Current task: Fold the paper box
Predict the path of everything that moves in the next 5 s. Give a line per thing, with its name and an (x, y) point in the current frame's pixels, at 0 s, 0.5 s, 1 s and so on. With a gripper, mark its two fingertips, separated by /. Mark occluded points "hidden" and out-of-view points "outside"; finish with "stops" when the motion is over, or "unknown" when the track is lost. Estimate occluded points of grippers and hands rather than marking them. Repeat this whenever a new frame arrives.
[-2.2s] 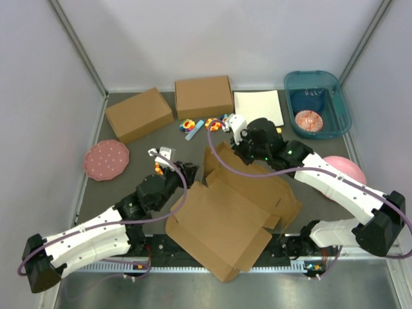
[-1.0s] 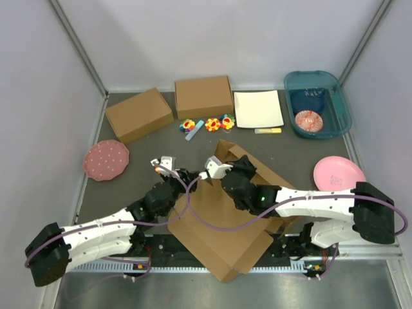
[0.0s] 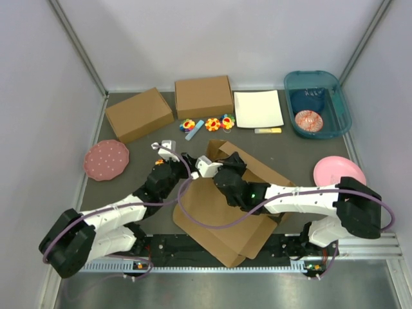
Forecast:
robot's left gripper: (189, 158)/(201, 159) (199, 155)/(210, 156) (207, 162)/(215, 164) (187, 151)/(196, 152) (204, 139)/(212, 139) (212, 155)/(218, 156) (210, 159)/(217, 161) (206, 160)/(215, 166) (208, 155)/(220, 163) (203, 155)/(218, 164) (199, 158)/(215, 166)

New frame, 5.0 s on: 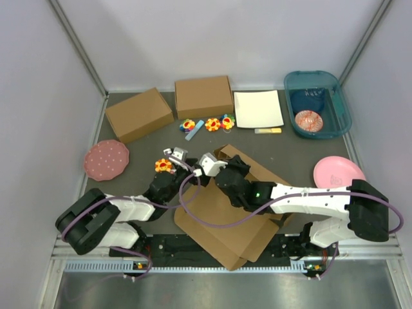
robot's left gripper: (198, 159)/(214, 166) (197, 159)/(214, 169) (204, 155)/(220, 167) (199, 152)/(216, 163) (198, 151)/(216, 163) (193, 153)/(211, 162) (195, 158)/(212, 168) (198, 159)/(215, 169) (206, 153)/(223, 164) stops
robot's right gripper: (236, 156)/(236, 156) (234, 157)/(234, 157) (234, 157)/(234, 157) (232, 157)/(232, 157) (231, 158)/(231, 158) (231, 158)/(231, 158) (233, 157)/(233, 157) (232, 158)/(232, 158) (232, 158)/(232, 158) (229, 161)/(232, 158) (226, 164)/(232, 157)

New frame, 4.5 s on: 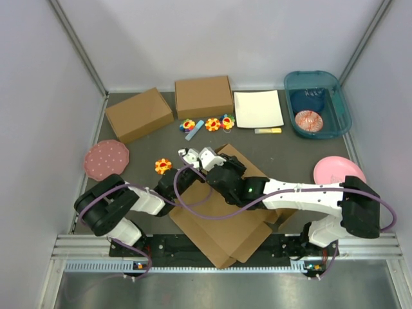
unfolded brown cardboard box: (229, 207) (229, 206) (229, 205) (229, 205) (229, 205) (229, 205) (229, 205) (229, 202) (229, 201) (229, 201) (229, 197)
robot's left gripper: (205, 153)/(221, 164) (204, 153)/(221, 164) (205, 152)/(221, 164) (204, 154)/(221, 165) (197, 144)/(215, 154) (194, 141)/(212, 150) (203, 147)/(219, 160) (208, 145)/(223, 158) (209, 145)/(224, 158) (208, 143)/(223, 157) (212, 137)/(228, 151)

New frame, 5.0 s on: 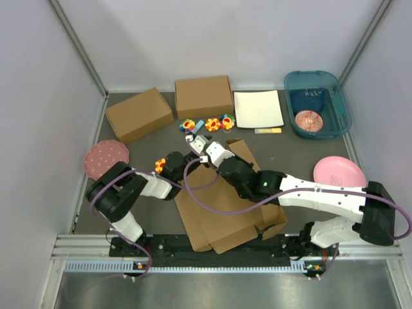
unfolded brown cardboard box: (229, 197) (230, 197) (234, 196) (246, 195) (247, 195) (248, 195) (248, 194) (248, 194) (245, 192) (234, 186) (241, 195)
robot's left gripper: (212, 137)/(228, 151) (214, 140)/(228, 153) (214, 141)/(228, 155) (211, 143)/(226, 156) (207, 157)/(223, 165) (195, 176)/(212, 178) (193, 178)/(209, 180) (193, 178)/(209, 180) (192, 177)/(208, 180) (177, 157)/(196, 157) (169, 153)/(190, 151)
robot's right gripper: (234, 158)/(234, 158) (234, 159)/(237, 156) (238, 156)/(245, 149) (248, 149)/(257, 142) (286, 145)/(304, 146) (283, 156)/(300, 156) (287, 156)/(303, 156) (286, 161)/(293, 160) (284, 152)/(284, 152) (266, 142)/(266, 142) (252, 139)/(252, 139)

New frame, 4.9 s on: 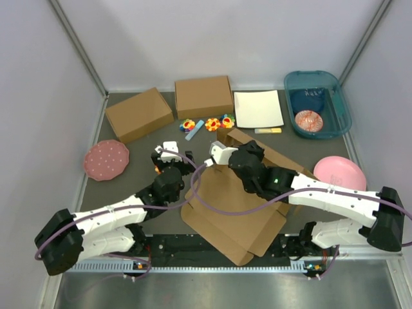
unfolded brown cardboard box: (241, 194) (240, 200) (240, 202) (240, 204) (240, 204) (240, 204) (239, 204) (239, 204) stops
robot's left gripper: (169, 153)/(190, 152) (176, 158)/(197, 159) (183, 146)/(203, 146) (200, 139)/(217, 141) (204, 154)/(220, 159) (208, 155)/(224, 163) (203, 153)/(219, 161) (208, 150)/(223, 160) (207, 153)/(222, 164) (207, 145)/(222, 156) (195, 139)/(210, 145)
robot's right gripper: (252, 140)/(252, 140) (252, 152)/(252, 152) (253, 155)/(253, 155) stops

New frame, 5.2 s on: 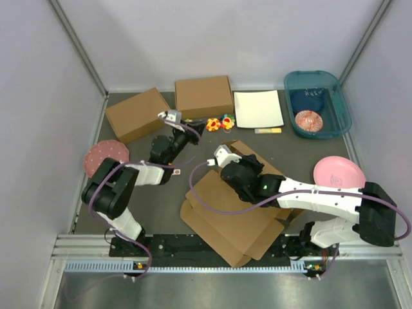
robot's left gripper: (205, 121)/(206, 122) (221, 139)/(221, 139) (228, 158)/(228, 158) (223, 172)/(228, 176) (217, 161)/(228, 169) (220, 157)/(233, 167) (222, 157)/(232, 165) (219, 154)/(233, 165) (225, 153)/(237, 164) (232, 155)/(236, 159) (233, 155)/(235, 157)

